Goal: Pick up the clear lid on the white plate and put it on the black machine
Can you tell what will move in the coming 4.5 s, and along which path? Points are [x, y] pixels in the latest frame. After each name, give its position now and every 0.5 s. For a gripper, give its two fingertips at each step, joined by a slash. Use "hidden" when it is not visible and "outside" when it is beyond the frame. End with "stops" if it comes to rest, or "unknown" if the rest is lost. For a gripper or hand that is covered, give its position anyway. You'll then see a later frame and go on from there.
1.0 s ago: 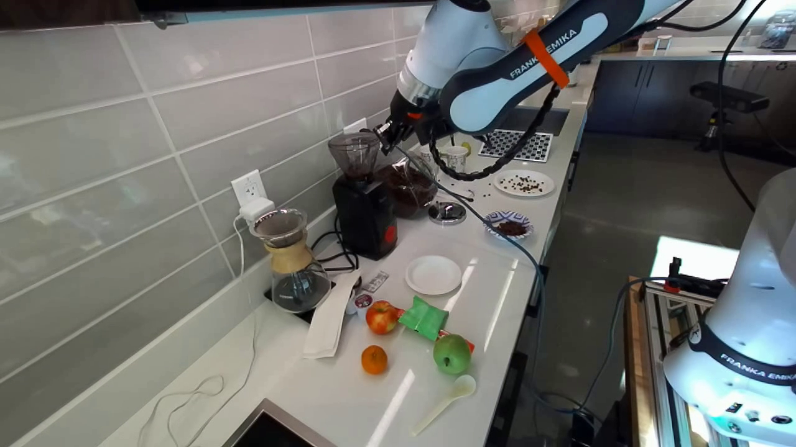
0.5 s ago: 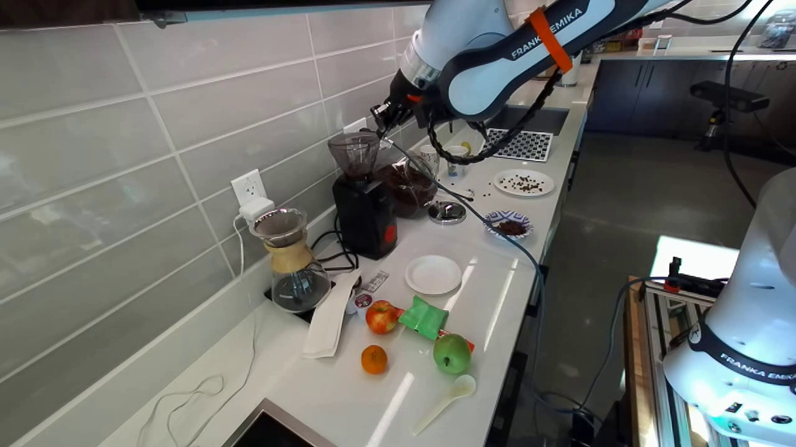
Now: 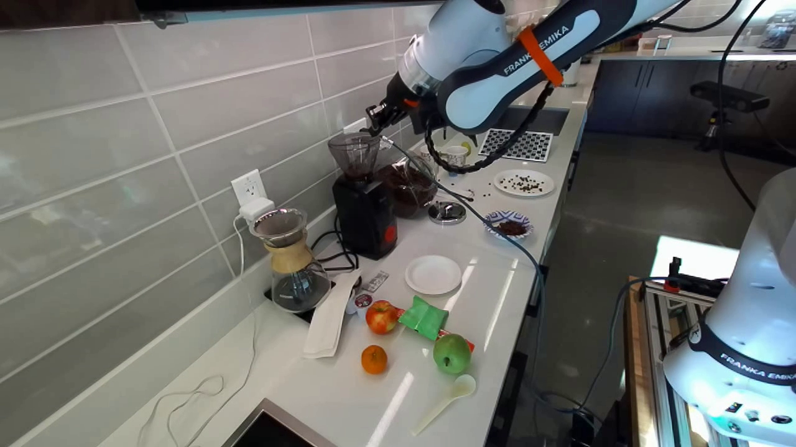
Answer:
gripper: [373, 133]/[372, 133] [369, 139]/[369, 139] [367, 139]/[366, 139] [363, 141]/[363, 141] [361, 139]/[361, 139] [364, 127]/[364, 127] [386, 123]/[376, 127] [417, 124]/[393, 136] [440, 119]/[413, 131] [456, 115]/[427, 128]

